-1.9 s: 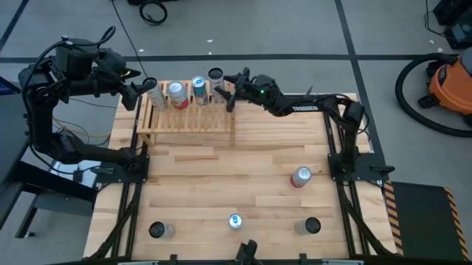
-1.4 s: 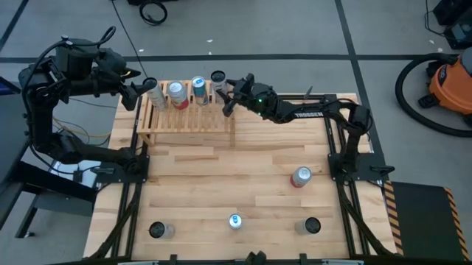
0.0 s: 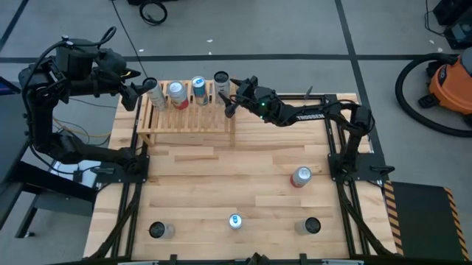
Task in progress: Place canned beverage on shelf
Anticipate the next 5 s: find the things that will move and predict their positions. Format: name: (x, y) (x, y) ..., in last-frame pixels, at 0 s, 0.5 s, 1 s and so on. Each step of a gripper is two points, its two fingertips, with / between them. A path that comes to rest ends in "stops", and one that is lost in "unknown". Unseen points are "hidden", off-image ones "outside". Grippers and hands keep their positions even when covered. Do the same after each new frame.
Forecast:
robot's left gripper: (141, 75)/(151, 88) (141, 75)/(151, 88) (141, 77)/(151, 90) (141, 77)/(151, 90) (146, 85)/(155, 97) (161, 108)/(168, 120) (168, 118)/(175, 132) (181, 135)/(188, 150) (198, 146)/(204, 162) (202, 147)/(207, 164) (203, 146)/(209, 164)
robot's right gripper: (219, 92)/(231, 79) (221, 88)/(234, 74) (244, 94)/(255, 75) (267, 97)/(281, 78) (274, 124)/(283, 103) (276, 143)/(280, 122) (282, 170)/(282, 149) (293, 201)/(292, 179) (308, 222)/(309, 200) (309, 224)/(311, 204) (312, 234)/(315, 213)

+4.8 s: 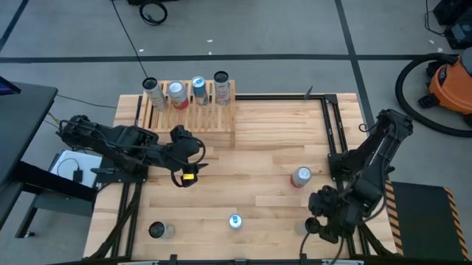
silver can with black lid: (308, 226) (308, 226) (308, 226) (308, 226) (308, 226) (308, 226) (308, 225) hidden hidden hidden (271, 189)
robot's left gripper: (202, 146)/(207, 164) (204, 146)/(209, 164) (204, 146)/(209, 164) (204, 146)/(210, 164) (205, 146)/(210, 164) (205, 146)/(210, 164) (206, 146)/(211, 164) (206, 146)/(211, 164) (208, 138)/(213, 156) (215, 142)/(220, 160) (217, 157)/(213, 176)
robot's right gripper: (315, 233)/(317, 212) (310, 241)/(311, 219) (311, 238)/(313, 217) (311, 236)/(314, 215) (310, 234)/(313, 213) (311, 235)/(314, 216) (311, 232)/(313, 218) (301, 226)/(305, 214) (289, 215)/(294, 203) (282, 206)/(286, 193) (273, 197)/(275, 183)

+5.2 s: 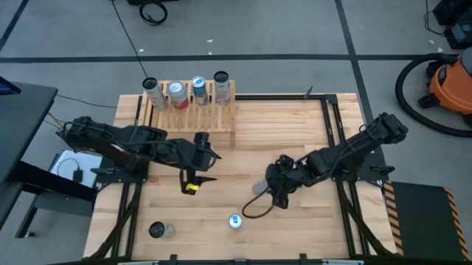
silver can with black lid: (265, 185) (251, 174) (242, 163) (239, 162) (239, 162) (238, 162) (238, 161) (237, 160) (234, 157) (228, 152) (205, 137)
robot's left gripper: (221, 158)/(217, 178) (228, 149)/(227, 168) (239, 153)/(238, 171) (243, 154)/(243, 172) (243, 154)/(243, 172) (241, 154)/(242, 172) (240, 152)/(241, 167) (238, 149)/(240, 163) (238, 148)/(240, 163) (227, 145)/(230, 159) (200, 132)/(207, 146)
robot's right gripper: (267, 193)/(270, 179) (255, 182)/(257, 167) (248, 171)/(250, 156) (242, 171)/(244, 156) (242, 171)/(244, 156) (242, 171)/(244, 156) (242, 170)/(244, 155) (240, 171)/(242, 154) (240, 173)/(242, 153) (243, 170)/(245, 147) (252, 169)/(252, 145)

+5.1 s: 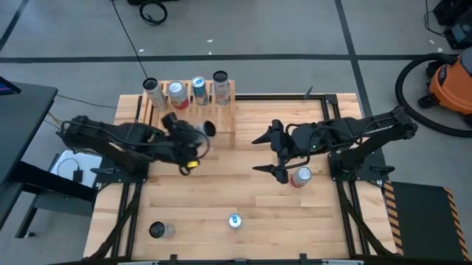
silver can with black lid: (201, 134) (187, 122) (184, 119) (187, 124) (180, 116) (181, 107) (172, 103) (158, 103) (157, 112) (155, 120) (151, 125)
robot's left gripper: (194, 128)/(201, 141) (170, 110)/(181, 122) (192, 114)/(197, 130) (197, 115)/(195, 133) (177, 114)/(176, 131) (180, 108)/(179, 126) (199, 99)/(201, 116) (150, 95)/(154, 111) (147, 109)/(150, 123) (158, 115)/(164, 125) (159, 115)/(165, 125)
robot's right gripper: (253, 169)/(253, 144) (254, 166)/(253, 142) (251, 157)/(252, 133) (250, 152)/(252, 128) (250, 150)/(252, 127) (249, 150)/(252, 127) (249, 151)/(252, 128) (247, 150)/(249, 127) (244, 143)/(247, 121) (244, 148)/(246, 125) (246, 153)/(246, 129)

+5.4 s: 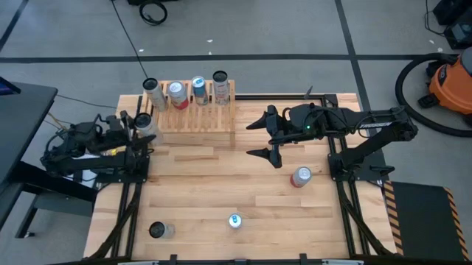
silver can with black lid: (148, 128) (150, 124) (153, 118) (154, 116) stops
robot's left gripper: (154, 123)/(156, 135) (145, 109)/(151, 118) (155, 110)/(164, 117) (153, 109)/(163, 116) (153, 109)/(164, 116) stops

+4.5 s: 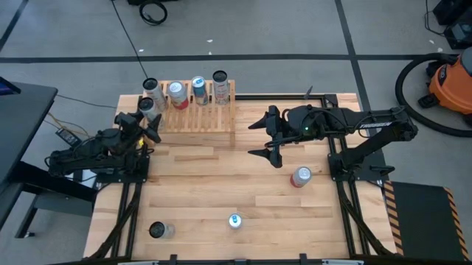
robot's left gripper: (150, 108)/(161, 114) (150, 108)/(161, 114) (148, 107)/(162, 115) (149, 107)/(163, 116) (149, 107)/(163, 116) (144, 100)/(157, 108) (137, 95)/(146, 107) (139, 98)/(146, 114) (140, 99)/(146, 114) (143, 101)/(149, 115) (128, 103)/(136, 116)
robot's right gripper: (248, 153)/(249, 129) (248, 153)/(249, 129) (248, 153)/(249, 130) (248, 153)/(249, 130) (248, 153)/(249, 130) (247, 150)/(248, 128) (226, 148)/(226, 124) (197, 136)/(200, 114) (183, 132)/(186, 111) (166, 131)/(168, 109) (165, 128)/(167, 107)

